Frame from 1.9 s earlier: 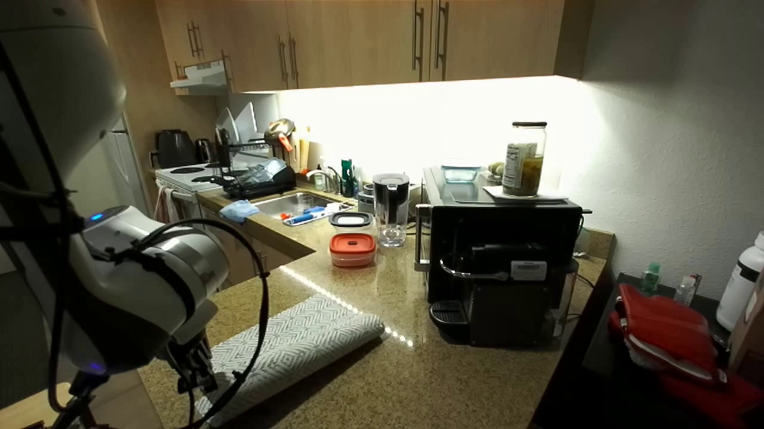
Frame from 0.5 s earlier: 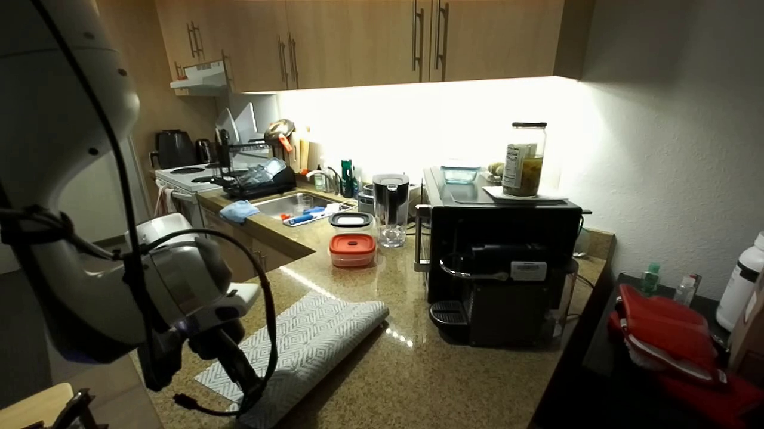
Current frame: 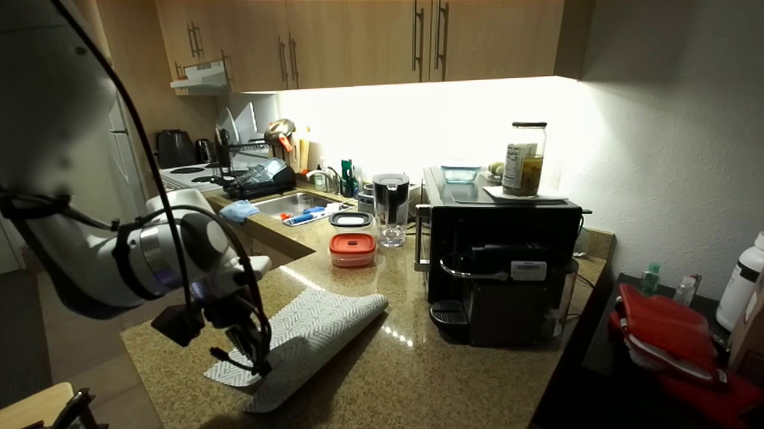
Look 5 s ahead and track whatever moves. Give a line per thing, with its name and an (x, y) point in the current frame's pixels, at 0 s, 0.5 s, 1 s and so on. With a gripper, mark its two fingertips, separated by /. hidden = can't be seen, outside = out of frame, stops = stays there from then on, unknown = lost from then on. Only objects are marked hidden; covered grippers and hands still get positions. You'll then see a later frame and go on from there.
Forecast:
grey and white patterned placemat: (297, 346) (294, 322) (259, 299) (241, 291) (256, 293) (276, 288) (295, 275) (314, 261) (309, 266) (276, 285) (257, 351)
gripper: (266, 374)/(266, 374) (265, 313)/(265, 313) (234, 233)/(234, 233) (212, 234)/(212, 234) (240, 231)/(240, 230) (256, 223)/(256, 223) (278, 204)/(278, 204) (292, 185)/(292, 185) (285, 184)/(285, 184) (253, 208)/(253, 208) (249, 227)/(244, 224)

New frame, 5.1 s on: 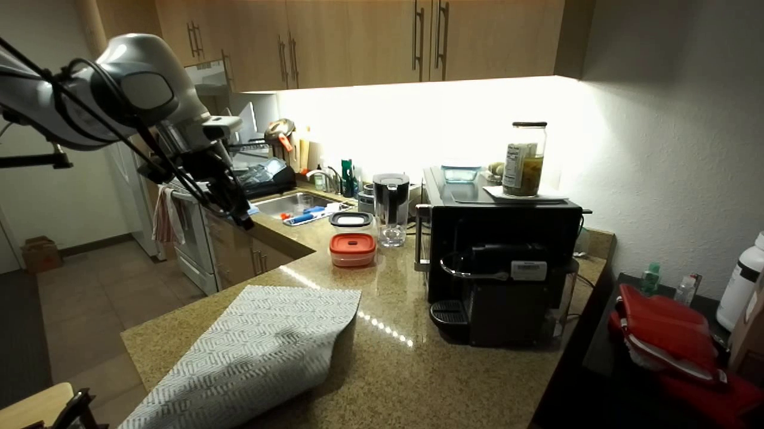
gripper: (250, 229)/(243, 225) (259, 252)/(250, 241) (249, 299)/(249, 280) (238, 328)/(247, 303) (237, 358)/(254, 328) (233, 384)/(253, 351) (229, 401)/(252, 366) (213, 420)/(241, 385) outside/(231, 399) (230, 405)/(252, 377) (262, 374)/(274, 351)

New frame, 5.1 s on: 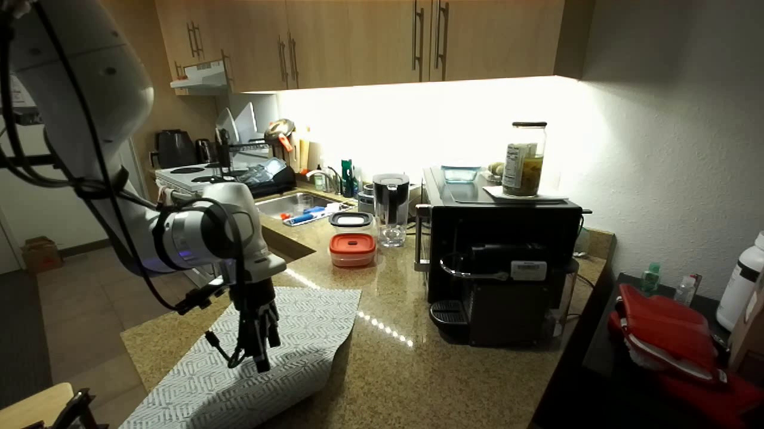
grey and white patterned placemat: (254, 360) (254, 360) (254, 360) (251, 358) (250, 355) (250, 352) (252, 348) (253, 344) stops
gripper: (265, 371)/(276, 348) (277, 360)/(283, 339) (283, 359)/(288, 337) (275, 359)/(281, 335) (275, 355)/(279, 332) (275, 338)/(276, 316) (274, 329)/(272, 309) (275, 324)/(272, 305) (275, 317)/(270, 300) (280, 321)/(278, 304) (265, 339)/(269, 320)

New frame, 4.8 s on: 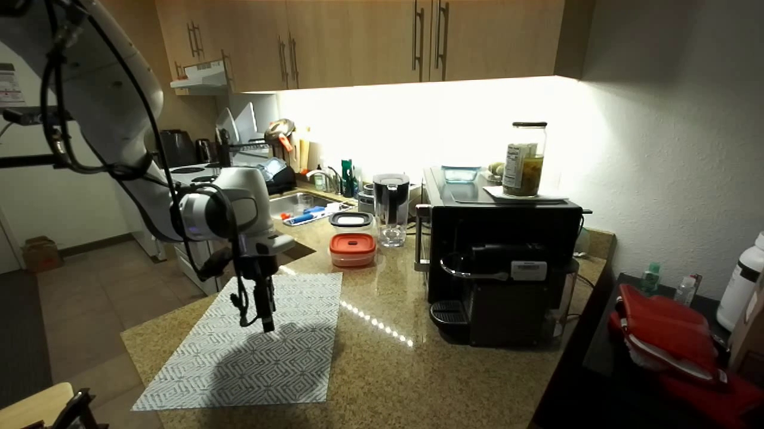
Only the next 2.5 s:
gripper: (270, 330)/(272, 313) (258, 351)/(267, 333) (243, 339)/(259, 323) (218, 339)/(242, 321) (203, 325)/(231, 307) (200, 307)/(227, 291)

